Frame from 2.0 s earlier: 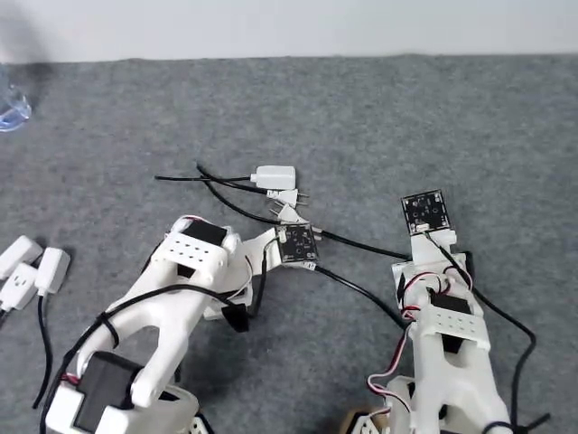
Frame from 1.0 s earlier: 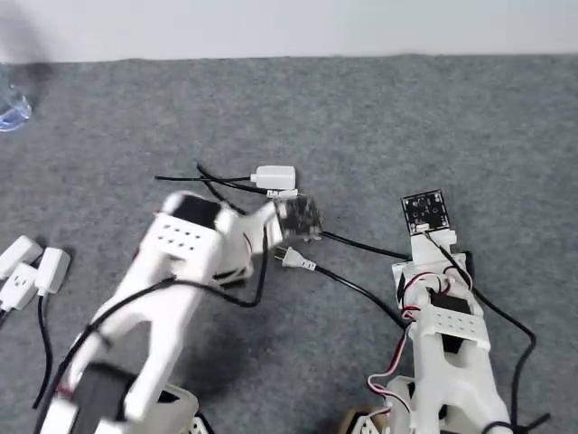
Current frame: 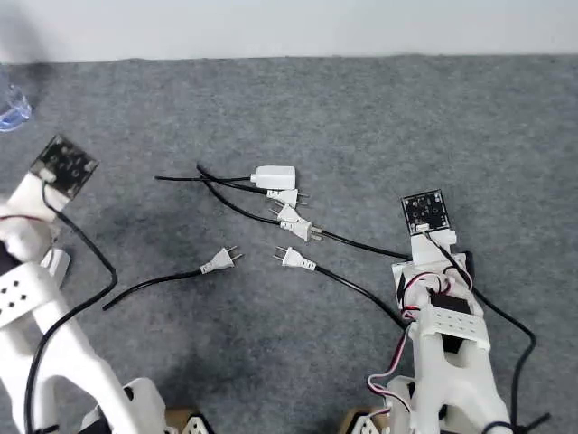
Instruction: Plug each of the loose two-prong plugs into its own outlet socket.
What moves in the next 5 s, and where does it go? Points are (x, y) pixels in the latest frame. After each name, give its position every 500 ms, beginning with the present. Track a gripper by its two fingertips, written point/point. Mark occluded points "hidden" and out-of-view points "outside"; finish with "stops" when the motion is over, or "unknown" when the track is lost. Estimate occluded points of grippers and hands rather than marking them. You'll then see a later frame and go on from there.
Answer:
white two-prong plug with black cord: (179, 275) (179, 275) (179, 275) (179, 275) (179, 275) (179, 275) (179, 275) (179, 275) (179, 275) (176, 271) (215, 230)
white two-prong plug with black cord: (336, 235) (336, 235) (336, 235) (336, 235) hidden hidden (263, 258) stops
left gripper: (32, 246)/(56, 255) (33, 257)/(61, 267) (35, 269)/(66, 280) (41, 278)/(76, 289) (52, 283)/(93, 291) (64, 287)/(110, 294) (52, 322)/(89, 319) (41, 350)/(66, 342) (41, 355)/(63, 348) stops
right gripper: (423, 257)/(466, 252) (423, 257)/(466, 252) (423, 257)/(466, 252) (400, 257)/(440, 249) (343, 256)/(374, 240) (286, 255)/(308, 231) (243, 262)/(256, 233) (226, 271)/(231, 243) (222, 273)/(224, 252) (221, 269)/(223, 252) (262, 240)/(266, 224)

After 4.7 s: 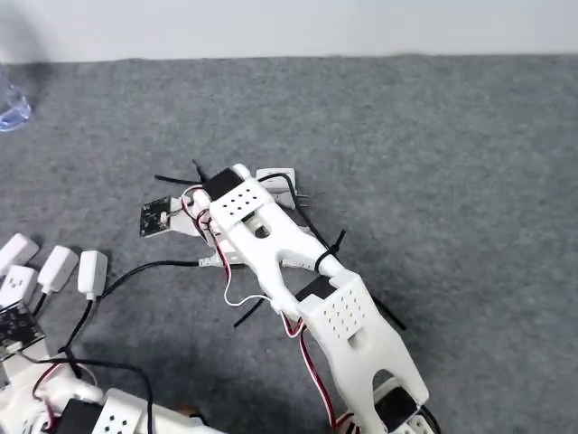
white two-prong plug with black cord: (173, 269) (242, 204) (311, 140) (455, 197) (499, 256) hidden hidden (502, 266) stops
white two-prong plug with black cord: (262, 217) (262, 217) (262, 217) (262, 217) (262, 217) (262, 217) (262, 217) (262, 217) (263, 217) (265, 219) (278, 226)
left gripper: (41, 355)/(63, 349) (41, 355)/(65, 348) (41, 354)/(66, 347) (48, 350)/(77, 343) (50, 349)/(79, 343) (50, 349)/(79, 343) (51, 349)/(82, 344) (53, 349)/(87, 346) stops
right gripper: (221, 268)/(223, 251) (290, 222)/(295, 206) (358, 176)/(367, 161) (491, 244)/(503, 231) (525, 300)/(539, 286) (483, 275)/(499, 254) (392, 250)/(403, 223) (298, 253)/(299, 222) (293, 252)/(292, 224) (299, 247)/(298, 228) (323, 254)/(324, 235)

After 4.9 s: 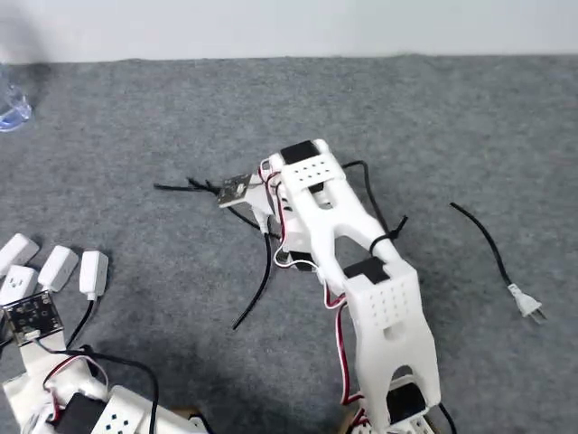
white two-prong plug with black cord: (267, 225) (322, 231) (376, 236) (376, 236) (376, 236) (381, 232) (406, 214) (511, 232) (532, 253) (526, 271) (526, 271)
white two-prong plug with black cord: hidden hidden (356, 266) (356, 266) (356, 265) (361, 260) (382, 244) (479, 251) (505, 267) (508, 284) (508, 284)
right gripper: (301, 253)/(300, 234) (415, 256)/(420, 238) (528, 259)/(539, 242) (475, 256)/(488, 232) (410, 262)/(418, 235) (422, 259)/(427, 242) (447, 246)/(453, 230) (540, 269)/(550, 254) (521, 255)/(537, 236) (470, 231)/(492, 206) (287, 230)/(315, 208)

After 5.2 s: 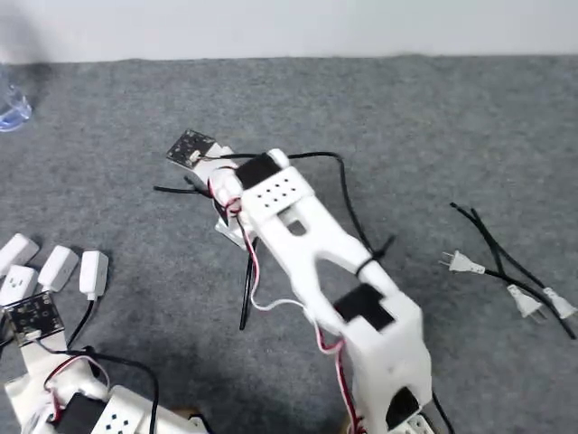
white two-prong plug with black cord: (251, 259) (251, 259) (304, 219) (357, 179) (381, 199) (396, 212) hidden hidden (480, 237) (472, 248) (470, 251)
right gripper: (237, 239)/(266, 219) (242, 246)/(265, 235) (302, 207)/(318, 198) (361, 167)/(372, 161) (380, 189)/(391, 170) (385, 206)/(393, 180) (367, 215)/(372, 191) (364, 215)/(367, 197) (442, 215)/(449, 200) (485, 224)/(498, 202) (378, 222)/(384, 196)

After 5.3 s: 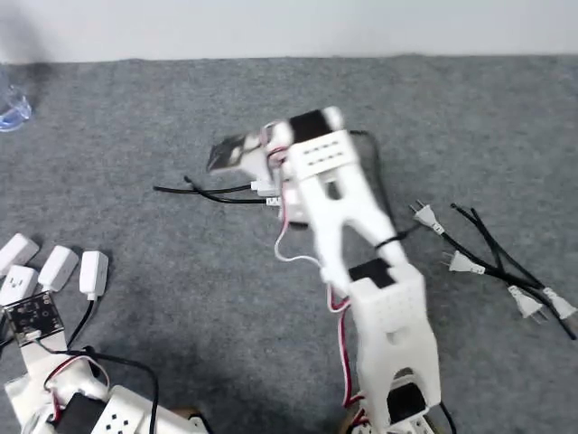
white two-prong plug with black cord: (250, 197) (250, 196) (253, 194) (277, 188) (353, 186) (400, 194) (388, 219) stops
left gripper: (53, 349)/(88, 346) (53, 349)/(88, 346) (53, 349)/(88, 346) (53, 349)/(88, 346) (53, 349)/(88, 346) (56, 345)/(95, 343) (16, 280)/(88, 270) (53, 221)/(140, 217) (168, 166)/(230, 187) (186, 166)/(227, 197) (196, 177)/(225, 218)
right gripper: (294, 219)/(293, 192) (289, 216)/(288, 193) (289, 213)/(288, 193) (314, 208)/(314, 192) (390, 208)/(394, 192) (434, 220)/(443, 201) (433, 241)/(452, 217) (415, 238)/(443, 230) (412, 243)/(441, 237) stops

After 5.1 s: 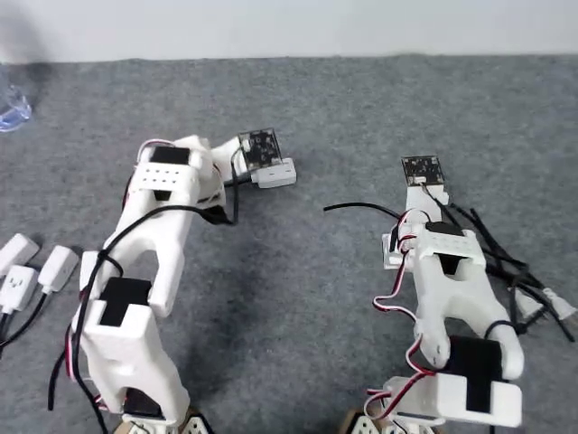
white outlet socket with black cord: (237, 179) (237, 179) (237, 179) (237, 179) hidden hidden (233, 193) (233, 193) (233, 193) (231, 191) (228, 190)
left gripper: (199, 179)/(226, 222) (211, 180)/(228, 215) (218, 181)/(225, 210) (221, 184)/(225, 203) (224, 189)/(228, 210) (224, 193)/(230, 221) (215, 190)/(227, 217) (213, 189)/(227, 219) (211, 189)/(225, 217) (210, 190)/(216, 205) (211, 190)/(215, 201)

